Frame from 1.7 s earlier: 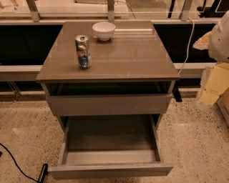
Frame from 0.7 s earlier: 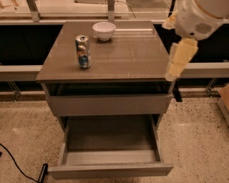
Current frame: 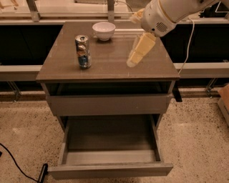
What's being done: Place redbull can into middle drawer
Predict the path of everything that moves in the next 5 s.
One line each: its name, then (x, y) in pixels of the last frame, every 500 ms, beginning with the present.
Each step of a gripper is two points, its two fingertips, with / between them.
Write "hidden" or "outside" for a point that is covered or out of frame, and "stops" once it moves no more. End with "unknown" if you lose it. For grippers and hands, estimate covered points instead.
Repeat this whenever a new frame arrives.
robot gripper with yellow fingers: (130, 65)/(130, 19) (127, 63)/(129, 17) (112, 63)/(114, 19) (95, 64)/(98, 20) (82, 62)/(92, 19) (82, 66)/(93, 25) (81, 69)/(94, 31) (80, 70)/(94, 34) (77, 67)/(93, 34) (72, 56)/(84, 34) (72, 50)/(81, 35)

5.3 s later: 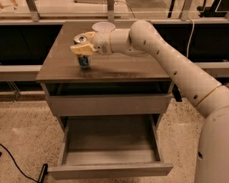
blue and silver Red Bull can: (82, 51) (88, 58) (99, 73) (108, 90) (118, 107) (124, 124) (126, 138) (125, 141) (123, 140) (124, 138) (126, 132)
robot gripper with yellow fingers: (72, 48)/(81, 35) (76, 55)/(86, 40) (85, 68)/(97, 53) (95, 85)/(106, 71) (106, 103)/(115, 90) (114, 119)/(121, 108) (118, 134)/(123, 124) (117, 138)/(120, 128) (116, 139)/(118, 129) (117, 137)/(120, 127) (119, 133)/(122, 123)

